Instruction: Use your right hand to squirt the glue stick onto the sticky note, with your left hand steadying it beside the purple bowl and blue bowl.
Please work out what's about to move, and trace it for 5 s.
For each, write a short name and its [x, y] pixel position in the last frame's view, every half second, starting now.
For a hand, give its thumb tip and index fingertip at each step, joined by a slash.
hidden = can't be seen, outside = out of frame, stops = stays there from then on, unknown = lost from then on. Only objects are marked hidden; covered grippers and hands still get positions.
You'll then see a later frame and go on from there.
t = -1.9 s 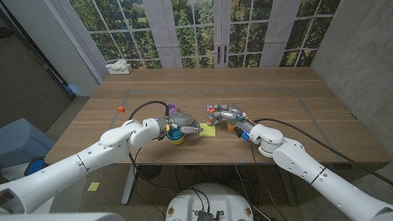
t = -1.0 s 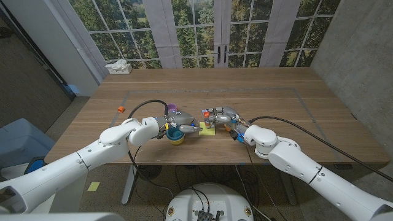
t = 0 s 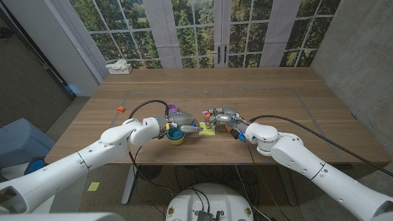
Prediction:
glue stick with orange base: [208, 120] [208, 124] [209, 127] [210, 124] [211, 120] [214, 115] [217, 111] [219, 110] [223, 109] [226, 107] [228, 106]
nested orange and green cups: [232, 126] [237, 125] [242, 125] [245, 126] [247, 126] hidden hidden [244, 126] stops
left robot hand: [203, 129]/[200, 126] [204, 129]/[200, 127] [204, 130]/[200, 128] [204, 131]/[201, 128] [204, 131]/[202, 128] [204, 130]/[202, 127] [205, 125]/[202, 123] [205, 114]/[204, 110] [203, 106]/[202, 102] [199, 100]/[198, 95] [193, 95]/[193, 90]
right robot hand: [206, 120]/[203, 113] [206, 125]/[203, 119] [207, 128]/[204, 121] [208, 125]/[205, 118] [209, 120]/[207, 113] [212, 115]/[211, 108] [216, 112]/[214, 106] [219, 111]/[217, 104] [222, 110]/[221, 103] [224, 108]/[223, 101] [225, 107]/[224, 100]

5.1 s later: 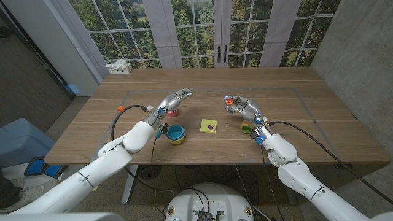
left robot hand: [192, 94]/[193, 89] [185, 96]/[189, 86] [182, 95]/[185, 82] [179, 95]/[180, 81] [176, 96]/[176, 80] [174, 96]/[173, 81] [172, 97]/[171, 81] stops

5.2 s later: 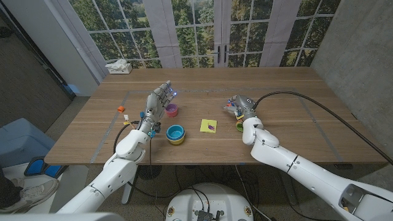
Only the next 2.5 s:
right robot hand: [223, 107]/[228, 101] [228, 106]/[228, 97] [232, 104]/[228, 94] [234, 101]/[230, 91] [233, 99]/[231, 88] [232, 96]/[233, 86]

